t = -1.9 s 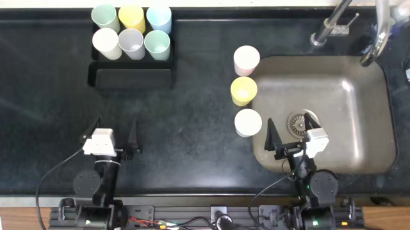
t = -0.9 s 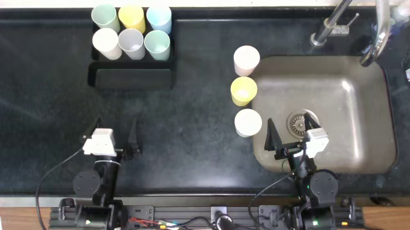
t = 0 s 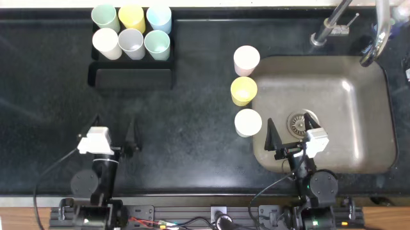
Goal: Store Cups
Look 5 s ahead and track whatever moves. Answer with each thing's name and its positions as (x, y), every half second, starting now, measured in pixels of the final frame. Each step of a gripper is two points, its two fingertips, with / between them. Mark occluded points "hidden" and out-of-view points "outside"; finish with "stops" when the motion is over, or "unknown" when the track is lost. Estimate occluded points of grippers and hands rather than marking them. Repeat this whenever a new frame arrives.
pink cup: (246, 61) (246, 61) (246, 61) (246, 61) (246, 61) (246, 61) (246, 61) (245, 60) (240, 58) (188, 40) (105, 34)
robot's left gripper: (99, 115)/(133, 116) (93, 34)/(135, 37) (172, 24)/(207, 24) (183, 43)/(215, 42) (214, 60)/(244, 61) (218, 55)/(248, 55) (221, 58)/(246, 57) (228, 56)/(238, 55) (233, 55)/(233, 55) (191, 30)/(192, 30) (70, 39)/(70, 38)

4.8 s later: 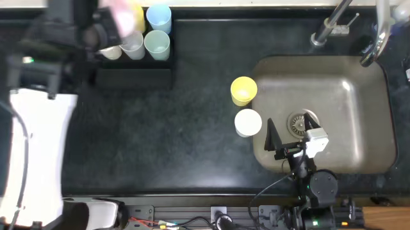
pink cup: (118, 19) (85, 58) (97, 65) (99, 66) (101, 70) stops
yellow cup: (243, 91) (243, 91) (243, 91) (243, 91) (243, 91) (243, 91) (243, 91) (243, 91) (243, 91) (243, 91) (241, 80)
robot's left gripper: (100, 21)/(100, 21) (69, 58)/(69, 58) (83, 63)/(83, 63) (87, 64)/(87, 64) (87, 68)/(94, 67) (71, 57)/(92, 53) (158, 43)/(186, 41) (213, 85)/(239, 88) (219, 86)/(243, 88) (229, 83)/(237, 84) (227, 77)/(227, 77)

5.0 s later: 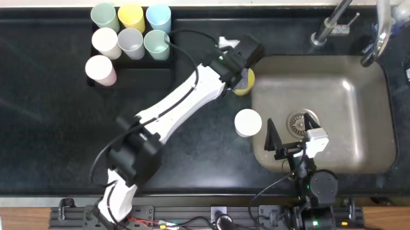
yellow cup: (241, 80) hidden (120, 62) (127, 68) stops
robot's left gripper: (227, 77)/(227, 77) (137, 58)/(138, 58) (115, 74)/(115, 74) (124, 79)/(124, 79) (125, 77)/(125, 77) (125, 81)/(125, 81) (121, 82)/(121, 81) (123, 81)/(123, 81) (125, 83)/(125, 81) (126, 85)/(127, 76) (101, 31)/(108, 2)

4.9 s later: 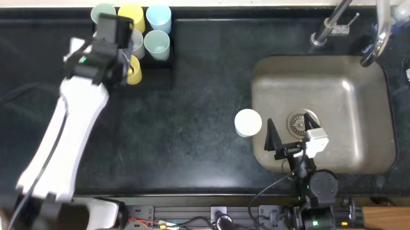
robot's left gripper: (114, 63)/(117, 36) (68, 7)/(114, 4) (77, 96)/(120, 101) (104, 111)/(140, 118) (110, 117)/(143, 122) stops
robot's right gripper: (272, 119)/(306, 114) (272, 119)/(306, 114) (272, 119)/(306, 114) (272, 119)/(306, 114) (272, 119)/(306, 114) (272, 119)/(306, 114) (272, 119)/(306, 114) (272, 117)/(307, 114) (276, 109)/(315, 108) (259, 121)/(292, 120) (256, 126)/(285, 121)

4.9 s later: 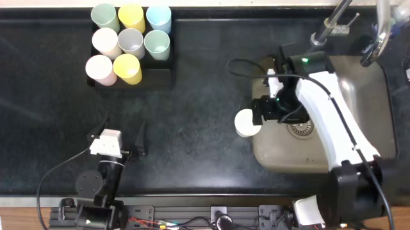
white cup: (248, 123) (248, 123) (247, 120) (237, 100) (199, 63) (164, 52) (155, 57) (158, 63) (160, 68) (157, 69) (156, 69)
robot's right gripper: (257, 126)/(288, 122) (254, 124)/(278, 119) (262, 119)/(262, 119) (254, 112)/(254, 112) (221, 52)/(221, 52) (170, 51)/(171, 50) (174, 56)/(174, 56) (174, 61)/(174, 61) (174, 68)/(174, 68) (170, 70)/(175, 67) (164, 64)/(176, 59)

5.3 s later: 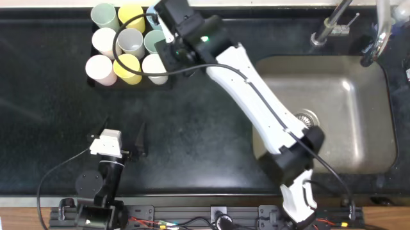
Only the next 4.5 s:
robot's right gripper: (167, 57)/(183, 48) (221, 69)/(252, 56) (274, 102)/(314, 95) (281, 108)/(322, 102) (274, 117)/(311, 110) (271, 120)/(306, 114) stops

